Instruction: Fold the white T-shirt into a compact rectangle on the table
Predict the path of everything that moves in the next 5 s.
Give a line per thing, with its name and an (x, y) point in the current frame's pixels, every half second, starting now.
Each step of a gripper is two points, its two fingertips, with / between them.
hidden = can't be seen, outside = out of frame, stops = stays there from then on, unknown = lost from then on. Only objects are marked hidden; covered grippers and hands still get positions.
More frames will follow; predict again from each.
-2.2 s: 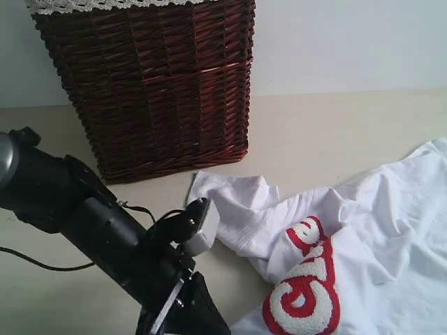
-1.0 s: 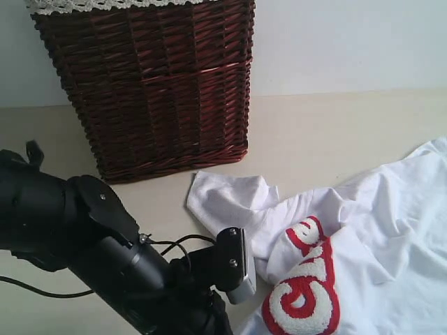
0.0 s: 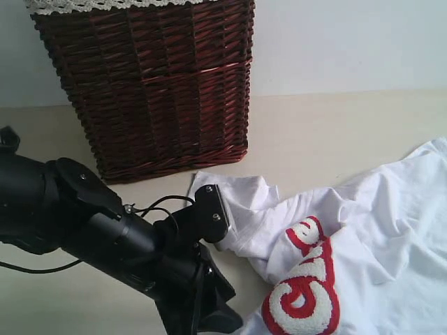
robot's left gripper: (232, 299)/(239, 332) (225, 304)/(235, 333) (255, 324)/outside outside outside outside outside outside outside (245, 241)/(259, 259) (245, 215)/(251, 238)
robot's right gripper: outside outside outside outside outside outside (441, 162)/outside (434, 248)/(434, 248) (433, 268)/(433, 268) outside outside

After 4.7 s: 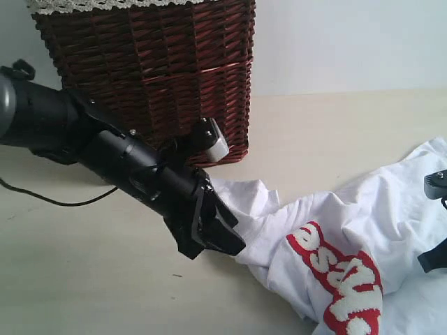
white T-shirt with red lettering: (361, 246) (361, 246) (358, 244) (356, 245) (354, 246) (350, 246) (345, 246) (344, 246) (344, 246) (343, 246) (336, 246)
robot's left gripper: (232, 227)/(240, 253) (246, 216)/(251, 238) (247, 201)/(248, 202) (232, 187)/(233, 188) (256, 171)/(256, 171) (232, 249)/(233, 250) (241, 140)/(243, 144) (232, 237)/(232, 254) (247, 256)/(233, 292) (248, 277)/(247, 280) (213, 250)/(213, 252)
robot's right gripper: outside outside outside outside outside outside (446, 269)/outside (446, 269)/(446, 269) (446, 268)/(446, 268) (444, 264)/(445, 264) (444, 263)/(444, 262)

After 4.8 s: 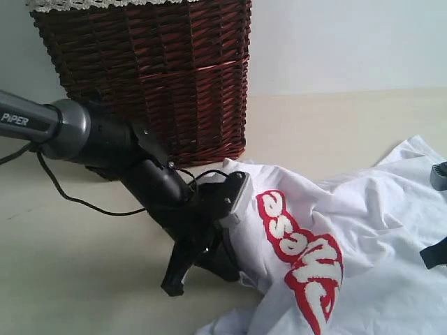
white T-shirt with red lettering: (343, 246) (325, 246) (307, 247) (293, 248) (294, 248) (294, 249) (289, 253) stops
robot's left gripper: (239, 276)/(238, 278) (182, 216)/(182, 218) (141, 187)/(141, 188) (127, 186)/(128, 204) (179, 212)/(179, 213) (174, 282)/(174, 282) (163, 277)/(162, 277) (187, 168)/(187, 168) (189, 180)/(189, 181) (199, 212)/(199, 212) (167, 136)/(167, 137)
robot's right gripper: (444, 263)/(444, 263) (444, 262)/(444, 262) (443, 262)/(444, 262) (443, 262)/(443, 262) (443, 262)/(443, 262) (443, 258)/(444, 258) (446, 250)/(446, 250) (446, 251)/(446, 251) (446, 255)/(446, 255) (446, 256)/(446, 256) (440, 231)/(440, 231)

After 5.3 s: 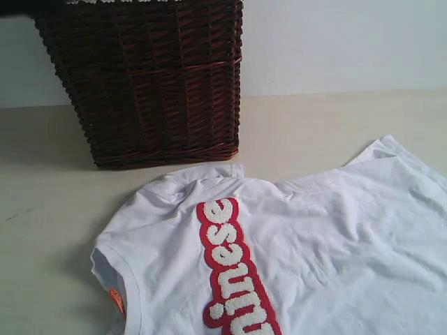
robot's left gripper: outside (34, 86)/(35, 87) (33, 207)/(34, 208) (25, 211)/(25, 211) outside outside outside outside stops
robot's right gripper: outside outside outside outside outside outside outside outside (417, 147)/(417, 147) (375, 152)/(375, 152) (362, 150)/(362, 150)

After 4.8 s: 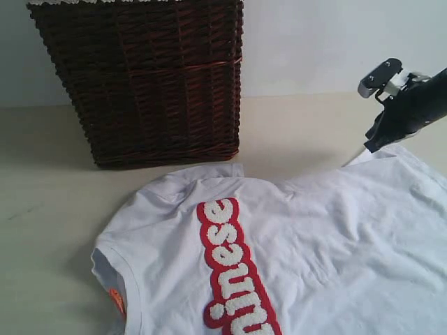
white T-shirt with red lettering: (289, 253) (289, 253) (296, 247) (299, 244) (299, 244) (300, 249) (300, 248) (300, 248) (311, 247) (318, 246) (318, 246)
robot's right gripper: (366, 138)/(366, 138) (362, 159)/(362, 159) (386, 145)/(386, 145) (396, 138)/(415, 130) (329, 212)/(329, 209) (348, 280)/(348, 280) (339, 220)/(339, 220) (361, 150)/(366, 144) (444, 168)/(444, 168) (442, 158)/outside outside

